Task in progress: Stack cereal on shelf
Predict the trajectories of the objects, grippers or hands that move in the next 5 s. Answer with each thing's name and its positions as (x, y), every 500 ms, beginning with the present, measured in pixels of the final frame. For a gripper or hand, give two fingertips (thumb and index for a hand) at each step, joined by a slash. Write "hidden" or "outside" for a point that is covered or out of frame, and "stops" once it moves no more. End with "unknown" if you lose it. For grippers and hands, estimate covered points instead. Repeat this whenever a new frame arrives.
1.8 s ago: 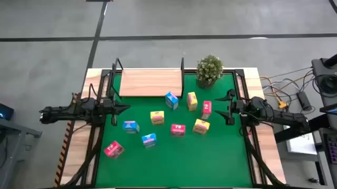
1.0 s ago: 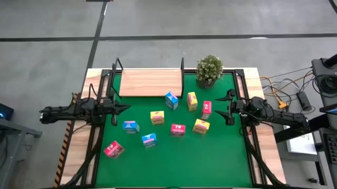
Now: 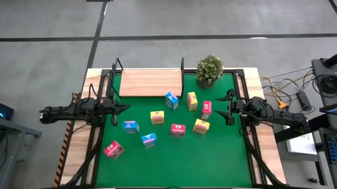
robot's left gripper: (131, 106)/(131, 106) (131, 106)/(131, 106) (131, 106)/(131, 106) (131, 106)/(131, 106) (121, 96)/(121, 96) (123, 94)/(123, 94) (133, 94)/(133, 94) (134, 112)/(134, 112) (125, 123)/(126, 126) (130, 120)/(131, 130) (131, 121)/(131, 131)
robot's right gripper: (214, 111)/(214, 101) (214, 111)/(214, 101) (214, 111)/(214, 101) (214, 111)/(215, 101) (215, 106)/(216, 97) (216, 106)/(216, 96) (216, 105)/(217, 95) (216, 105)/(217, 95) (218, 100)/(221, 90) (221, 98)/(225, 88) (221, 98)/(225, 88)

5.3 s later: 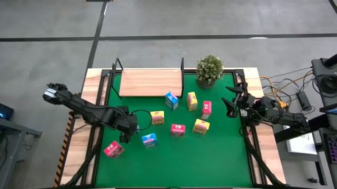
blue cereal box: (131, 127) (131, 127) (131, 127) (135, 120) (136, 103) (134, 79) (134, 72) (133, 71) (132, 70) (132, 69) (134, 66)
human hand on the left: outside outside outside outside outside outside (106, 186)/(107, 178) (103, 185)/(104, 176) (98, 183)/(101, 173) (95, 181)/(98, 171) (93, 179)/(99, 169)
robot's left gripper: (131, 121)/(132, 130) (132, 123)/(132, 130) (132, 124)/(132, 129) (134, 118)/(134, 124) (138, 98)/(137, 103) (134, 74)/(134, 79) (135, 68)/(135, 72) (133, 66)/(133, 70) (132, 65)/(132, 69) (132, 65)/(131, 70) (132, 58)/(132, 64)

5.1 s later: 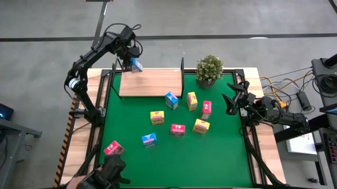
blue cereal box: (135, 65) (132, 70) (129, 70) stops
human hand on the left: (93, 179)/(100, 169) (94, 183)/(98, 173) (95, 183)/(98, 173) (92, 184)/(95, 174) (91, 186)/(95, 176) (91, 186)/(95, 177) (92, 186)/(95, 177) (92, 187)/(96, 178) outside outside outside
robot's left gripper: (131, 59)/(132, 65) (130, 64)/(130, 69) (131, 64)/(131, 70) (131, 58)/(132, 64) (127, 63)/(127, 66) (127, 64)/(127, 64) (126, 65)/(126, 65) (127, 65)/(127, 65) (129, 67)/(129, 67) (127, 73)/(127, 73) (126, 70)/(126, 70)

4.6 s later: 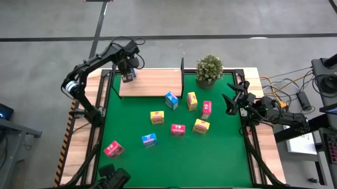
robot's left gripper: (127, 72)/(127, 72) (126, 70)/(126, 70) (126, 71)/(126, 71) (131, 73)/(131, 73) (151, 94)/(151, 94) (158, 112)/(158, 112) (158, 107)/(159, 114) (159, 110)/(160, 119) (158, 110)/(159, 118) (158, 112)/(159, 117) (159, 109)/(159, 115)

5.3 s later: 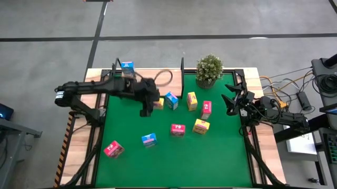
yellow cereal box: (157, 103) (155, 74) (163, 70) stops
robot's left gripper: (157, 96)/(156, 103) (155, 67)/(155, 73) (163, 64)/(163, 69) (166, 63)/(167, 68) (165, 63)/(166, 68) (166, 62)/(167, 68) (164, 60)/(166, 67) (159, 72)/(159, 76) (160, 75)/(160, 76) (161, 70)/(162, 71) (154, 71)/(155, 71)

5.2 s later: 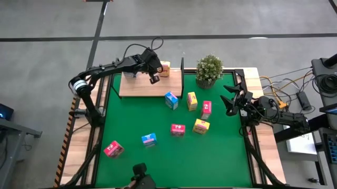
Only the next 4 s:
human hand on the left: (131, 187)/(135, 181) (134, 188)/(138, 183) (134, 188)/(137, 184) (137, 188)/(141, 182) outside (139, 188)/(142, 184) (136, 188)/(140, 183) stops
robot's left gripper: (157, 69)/(157, 69) (160, 70)/(160, 71) (158, 73)/(158, 73) (161, 69)/(161, 69) (166, 74)/(166, 74) (164, 68)/(164, 69) (157, 69)/(158, 69) (161, 64)/(161, 64) (161, 64)/(161, 64)

